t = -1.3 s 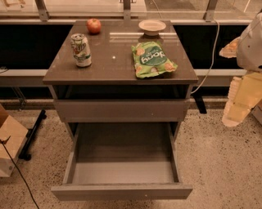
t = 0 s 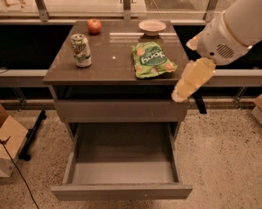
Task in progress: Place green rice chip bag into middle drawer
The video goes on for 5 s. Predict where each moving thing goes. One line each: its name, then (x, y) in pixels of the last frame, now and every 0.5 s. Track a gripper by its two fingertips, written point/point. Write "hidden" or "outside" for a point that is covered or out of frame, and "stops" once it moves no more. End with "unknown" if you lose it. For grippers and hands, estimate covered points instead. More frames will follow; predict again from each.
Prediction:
green rice chip bag: (152, 60) (152, 60) (152, 60) (152, 60) (152, 60) (152, 60) (151, 60) (150, 61) (150, 59) (150, 56) (150, 53)
robot gripper: (176, 99)/(188, 44) (159, 86)/(175, 40) (150, 77)/(167, 38) (145, 72)/(162, 40) (137, 67)/(153, 41) (132, 61)/(147, 42) (134, 60)/(145, 47) (136, 60)/(142, 52) (138, 58)/(142, 51) (140, 54)/(144, 48) (142, 51)/(145, 45)

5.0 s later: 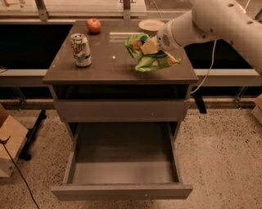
green rice chip bag: (150, 53) (153, 71) (155, 90) (149, 116) (142, 132) (135, 136) (132, 138) (131, 146) (134, 154) (139, 162) (145, 171)
robot gripper: (142, 51)/(145, 45) (144, 69)/(147, 62) (146, 87)/(149, 78) (140, 112)/(144, 104) (132, 128)/(136, 121) (126, 133)/(129, 127) (124, 134)/(127, 128) (123, 143)/(127, 136) (124, 149)/(129, 142) (125, 155)/(132, 147) (126, 161)/(136, 152)

